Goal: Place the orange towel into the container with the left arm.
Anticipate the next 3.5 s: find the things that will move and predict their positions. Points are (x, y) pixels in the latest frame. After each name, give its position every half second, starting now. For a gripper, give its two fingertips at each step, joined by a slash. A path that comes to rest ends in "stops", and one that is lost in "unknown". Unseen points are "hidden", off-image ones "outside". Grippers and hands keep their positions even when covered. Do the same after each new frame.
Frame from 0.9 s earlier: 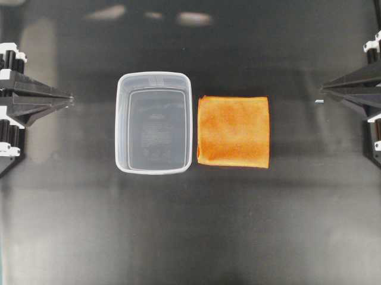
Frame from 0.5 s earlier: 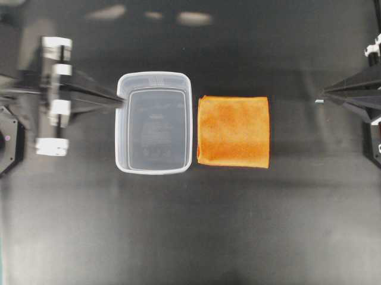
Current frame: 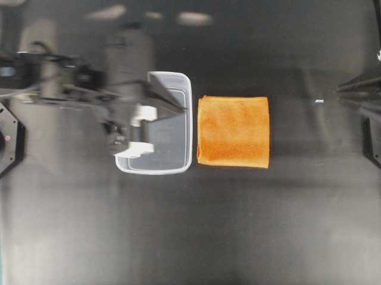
orange towel: (233, 132) (233, 132) (233, 132) (232, 123) (230, 115) (205, 102) (152, 116) (157, 118)
robot's left gripper: (179, 106)/(180, 112) (228, 102)/(228, 146) (237, 114)/(234, 152) (233, 124)/(230, 154) (237, 139)/(236, 144) (201, 97)/(201, 104) (142, 115)/(142, 121) (150, 115)/(150, 121)
robot's right gripper: (348, 101)/(345, 81) (355, 118)/(345, 69) (379, 117)/(368, 67) outside/(376, 65) outside/(378, 64) outside/(379, 64) outside/(379, 62) outside/(379, 60)

